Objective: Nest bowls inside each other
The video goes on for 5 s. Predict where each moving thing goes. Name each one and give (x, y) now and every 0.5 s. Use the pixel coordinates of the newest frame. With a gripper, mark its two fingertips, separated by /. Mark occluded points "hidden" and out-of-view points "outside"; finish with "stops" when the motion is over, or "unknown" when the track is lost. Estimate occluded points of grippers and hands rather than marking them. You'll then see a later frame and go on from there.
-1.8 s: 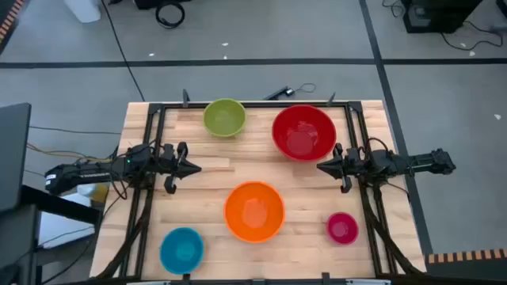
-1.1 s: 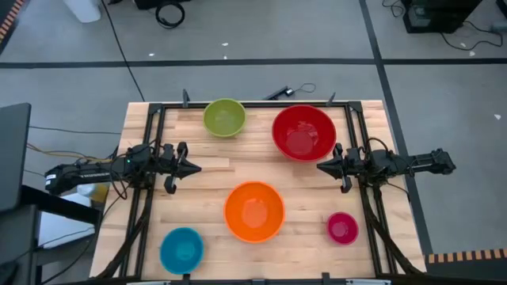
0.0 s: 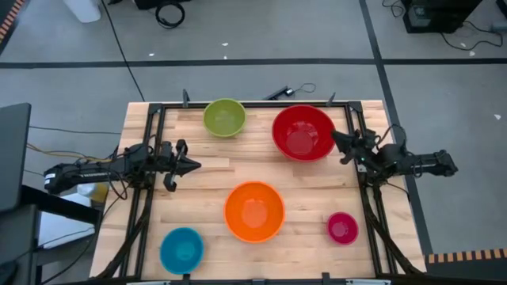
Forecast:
red bowl: (304, 133) (304, 133) (304, 133) (302, 133) (287, 150) (281, 157) (287, 152) (293, 147) (287, 151) (274, 158) (274, 158)
orange bowl: (254, 211) (254, 211) (254, 211) (254, 211) (251, 215) (248, 220) (245, 223) stops
robot's left gripper: (201, 165)/(201, 166) (203, 148)/(203, 149) (222, 133)/(223, 134) (232, 149)/(233, 154) (217, 138)/(219, 144) (209, 125)/(212, 130) (200, 123)/(204, 128) (205, 123)/(208, 127) (210, 133)/(212, 137) (217, 165)/(217, 170) (222, 185)/(221, 191)
robot's right gripper: (330, 131)/(330, 131) (341, 113)/(344, 112) (333, 122)/(342, 121) (327, 126)/(333, 124) (306, 146)/(307, 146) (292, 153)/(296, 152) (301, 128)/(309, 125) (291, 138)/(298, 134) (267, 164)/(271, 158) (259, 171)/(263, 163) (285, 161)/(290, 153)

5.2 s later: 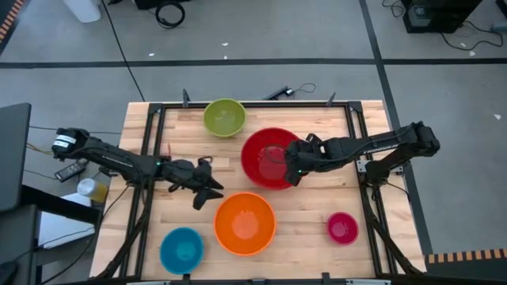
orange bowl: (245, 223) (243, 223) (234, 228) (254, 185) (265, 148) (268, 158) (267, 158) (268, 159) (271, 160) stops
blue bowl: (181, 250) (181, 250) (160, 256) (155, 257) stops
robot's left gripper: (224, 189)/(224, 196) (229, 193)/(230, 201) (231, 201)/(231, 201) (245, 148)/(245, 148) (253, 130)/(253, 130) (252, 131)/(254, 134) (228, 122)/(232, 128) (209, 143)/(213, 149) (190, 174)/(192, 181) (177, 203)/(177, 210) (162, 233)/(160, 241)
robot's right gripper: (288, 162)/(293, 154) (289, 162)/(294, 153) (292, 159)/(296, 151) (309, 152)/(314, 145) (325, 148)/(332, 143) (326, 150)/(332, 145) (309, 151)/(315, 146) (263, 146)/(267, 140) (242, 145)/(245, 139) (248, 148)/(252, 141) (261, 145)/(265, 138)

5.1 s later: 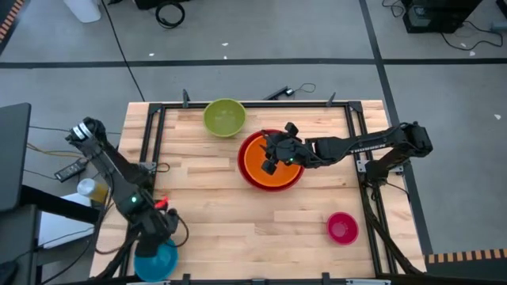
green bowl: (224, 118) (224, 118) (224, 118) (224, 118) (224, 118) (224, 118) (225, 121) (227, 124) (228, 127) (255, 125) (276, 150)
blue bowl: (155, 257) (155, 257) (183, 241) (206, 210) stops
robot's left gripper: (160, 234)/(158, 242) (164, 228)/(162, 236) (190, 220)/(190, 220) (208, 188)/(208, 192) (220, 169)/(221, 178) (228, 163)/(229, 170) (229, 155)/(230, 162) (222, 155)/(225, 161) (221, 151)/(224, 156) (220, 155)/(223, 161) (224, 158)/(226, 165)
robot's right gripper: (261, 145)/(265, 138) (261, 145)/(265, 138) (272, 153)/(276, 146) (278, 130)/(284, 124) (255, 108)/(260, 105) (243, 109)/(248, 106) (242, 110)/(247, 108) (239, 115)/(244, 112) (243, 117)/(243, 117) (260, 99)/(260, 99) (291, 134)/(291, 133)

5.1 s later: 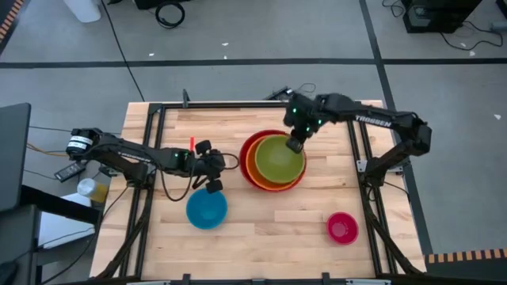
green bowl: (280, 158) (271, 168) stops
blue bowl: (207, 208) (207, 208) (207, 208) (206, 207) (220, 194) (248, 174) (269, 164) stops
small pink bowl: (342, 228) (342, 228) (342, 228) (342, 228) (342, 228) (342, 228) (342, 228) (342, 228) (342, 228) (337, 227) (308, 210)
robot's left gripper: (223, 161)/(225, 168) (216, 171)/(216, 178) (209, 182)/(208, 189) (202, 185)/(202, 192) (209, 184)/(209, 184) (242, 143)/(242, 144) (261, 149)/(262, 151) (259, 141)/(261, 149) (255, 153)/(257, 162) (242, 151)/(245, 159) (231, 150)/(235, 158)
robot's right gripper: (291, 141)/(291, 141) (282, 155)/(283, 151) (291, 146)/(294, 141) (287, 156)/(290, 152) (287, 152)/(289, 148) (297, 157)/(298, 154) (314, 172)/(315, 169) (333, 192)/(335, 186) (343, 217)/(345, 210) (347, 218)/(347, 216) (311, 183)/(311, 183)

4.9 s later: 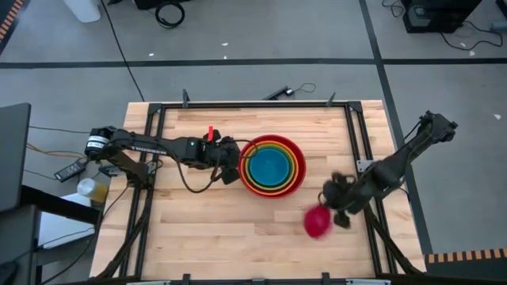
small pink bowl: (318, 222) (271, 165) stops
robot's left gripper: (231, 150)/(235, 158) (235, 152)/(239, 160) (232, 160)/(235, 168) (225, 160)/(228, 168) (218, 155)/(220, 164) (195, 148)/(196, 157) stops
robot's right gripper: (324, 209)/(324, 209) (281, 157)/(281, 156) (278, 160)/(281, 156) (300, 159)/(304, 152) (310, 167)/(311, 157) (320, 164)/(321, 155) (324, 161)/(324, 154) (322, 161)/(323, 155) (318, 158)/(318, 153) (316, 158)/(316, 154) (317, 151)/(318, 147)

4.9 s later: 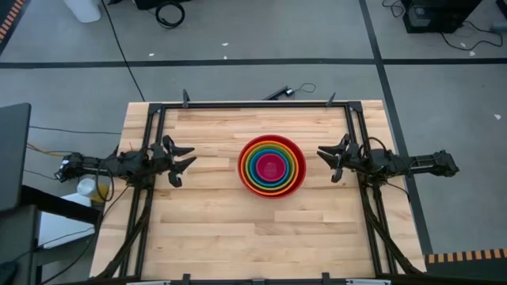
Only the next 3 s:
robot's left gripper: (194, 150)/(196, 157) (197, 155)/(198, 163) (199, 161)/(199, 169) stops

